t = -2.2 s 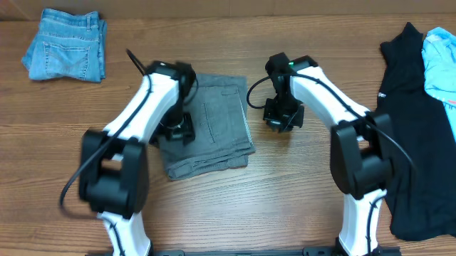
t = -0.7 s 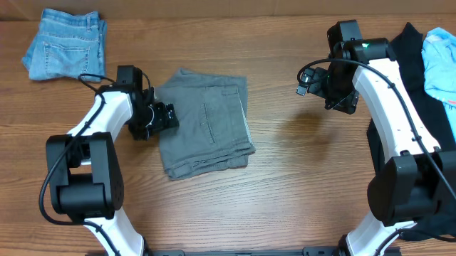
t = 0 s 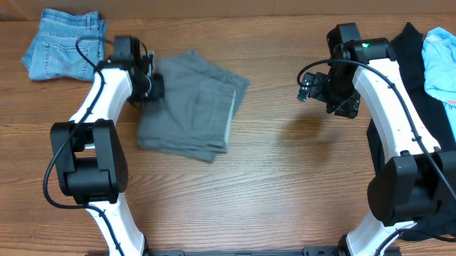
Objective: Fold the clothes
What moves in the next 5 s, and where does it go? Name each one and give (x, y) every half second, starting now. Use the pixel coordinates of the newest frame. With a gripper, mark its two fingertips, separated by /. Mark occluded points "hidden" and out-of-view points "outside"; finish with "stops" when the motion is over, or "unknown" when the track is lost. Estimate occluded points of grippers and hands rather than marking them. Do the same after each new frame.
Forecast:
folded grey shorts: (190, 106) (147, 67) (122, 59) (97, 52) (82, 48) stops
robot's left gripper: (156, 89)/(156, 89) (114, 54)/(115, 54) (84, 26)/(85, 26) (60, 28)/(60, 28) (51, 25)/(51, 25) (33, 37)/(43, 34) (14, 47)/(42, 38) (48, 35)/(48, 35) (60, 64)/(61, 64) (27, 48)/(61, 35) (36, 23)/(80, 5)
robot's right gripper: (302, 102)/(335, 114) (304, 114)/(339, 126) (305, 116)/(340, 129) (305, 118)/(340, 131) (306, 121)/(341, 134) (306, 123)/(342, 136) (307, 124)/(342, 137) (307, 126)/(343, 139) (307, 129)/(343, 142) (305, 121)/(340, 135) (321, 116)/(360, 134)

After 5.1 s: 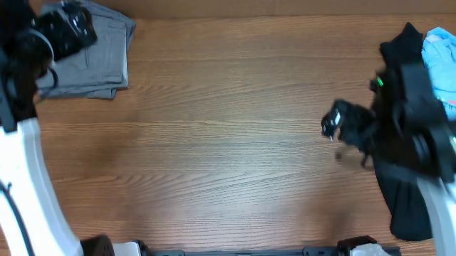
robot's left gripper: (46, 38)/(89, 18) (110, 100)/(155, 94) (146, 152)/(183, 155) (152, 156)/(188, 155) (156, 156)/(191, 154) (160, 160)/(193, 156) (162, 165)/(195, 159) stops
robot's right gripper: (324, 123)/(364, 139) (325, 158)/(361, 167) (321, 142)/(356, 154) (314, 139)/(350, 152) (308, 142)/(343, 154) (345, 132)/(379, 151) (336, 133)/(368, 141) (343, 139)/(376, 145) (343, 141)/(378, 147) stops

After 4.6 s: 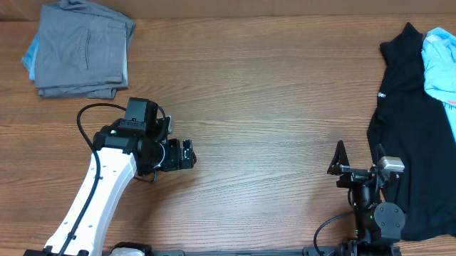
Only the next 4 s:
robot's left gripper: (162, 165)/(195, 160) (162, 165)/(195, 160) (158, 136)/(192, 136) (154, 144)/(188, 154) (138, 143)/(176, 149) (126, 150)/(164, 151) (122, 151)/(160, 151) stops

